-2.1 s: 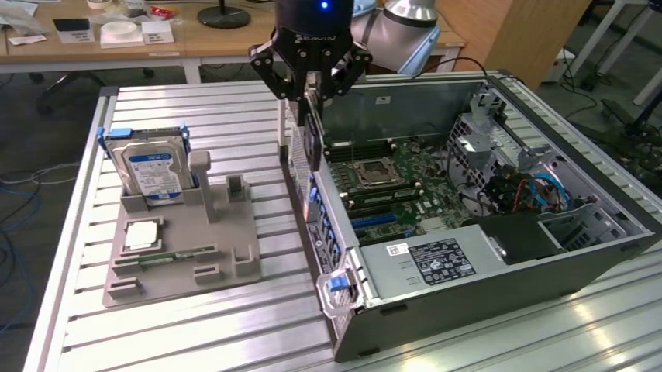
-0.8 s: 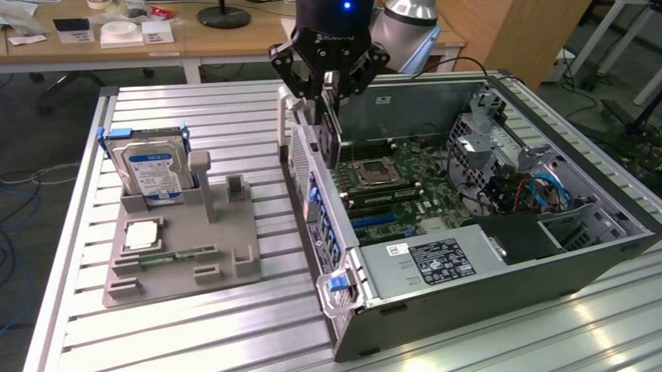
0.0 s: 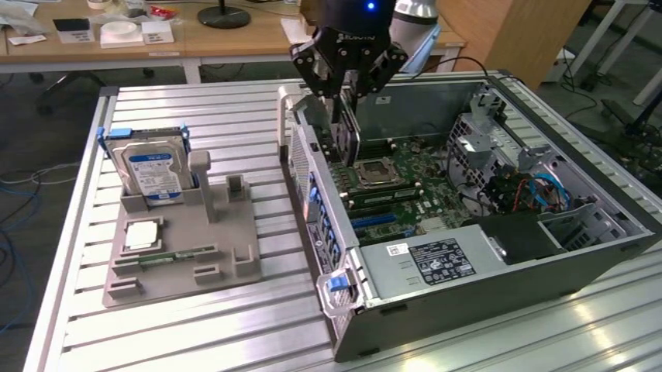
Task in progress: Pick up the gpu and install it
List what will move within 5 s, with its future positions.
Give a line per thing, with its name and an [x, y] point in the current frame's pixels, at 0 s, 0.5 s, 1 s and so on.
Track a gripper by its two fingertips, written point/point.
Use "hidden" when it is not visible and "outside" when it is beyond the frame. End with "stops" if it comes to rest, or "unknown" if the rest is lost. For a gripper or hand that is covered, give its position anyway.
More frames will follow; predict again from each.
graphics card: [345, 121] [356, 120] [367, 120] [375, 119] [382, 119] [386, 118] [388, 118] [390, 118] [395, 117] [401, 116] [407, 115]
black two-finger gripper: [344, 106]/[353, 106] [356, 106]/[364, 106] [367, 105]/[375, 105] [375, 105]/[383, 105] [382, 105]/[391, 105] [386, 105]/[394, 105] [388, 105]/[397, 105] [390, 105]/[398, 105] [395, 105]/[404, 105] [402, 104]/[410, 104] [408, 104]/[417, 104]

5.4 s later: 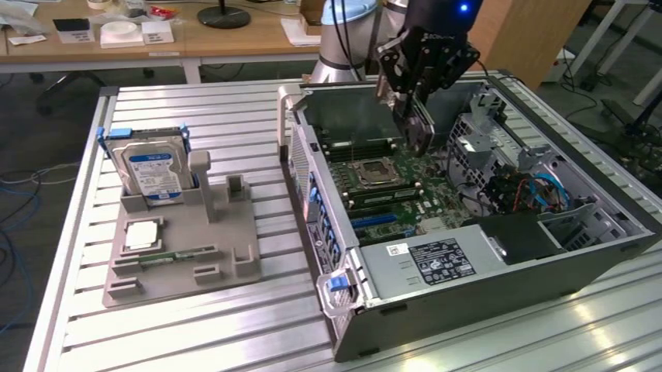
graphics card: [412, 115] [418, 114] [424, 113] [429, 112] [434, 111] [437, 111] [438, 111] [439, 110] [444, 110] [449, 109] [454, 108]
black two-finger gripper: [414, 103]/[422, 103] [420, 103]/[428, 103] [426, 102]/[434, 102] [432, 102]/[440, 102] [437, 102]/[445, 101] [440, 101]/[448, 101] [441, 101]/[449, 101] [442, 101]/[450, 101] [447, 101]/[456, 101] [453, 101]/[461, 100] [458, 101]/[466, 100]

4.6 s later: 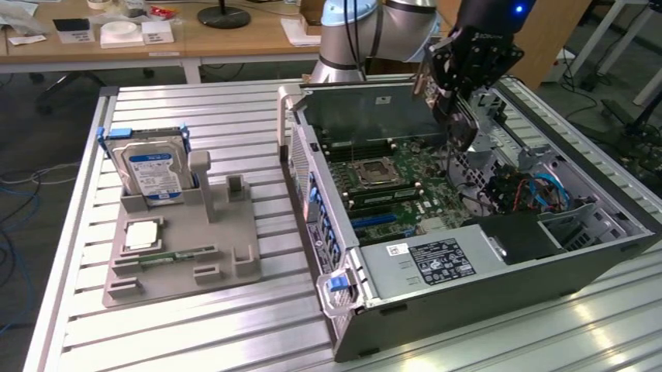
graphics card: [450, 109] [455, 108] [459, 107] [462, 106] [462, 106] [467, 106] [472, 105] [478, 103] [480, 103] stops
black two-finger gripper: [454, 101]/[462, 100] [459, 101]/[467, 100] [464, 100]/[472, 99] [467, 100]/[475, 99] [467, 100]/[475, 99] [471, 100]/[479, 99] [476, 100]/[484, 99] [482, 100]/[490, 99] [484, 100]/[492, 99] stops

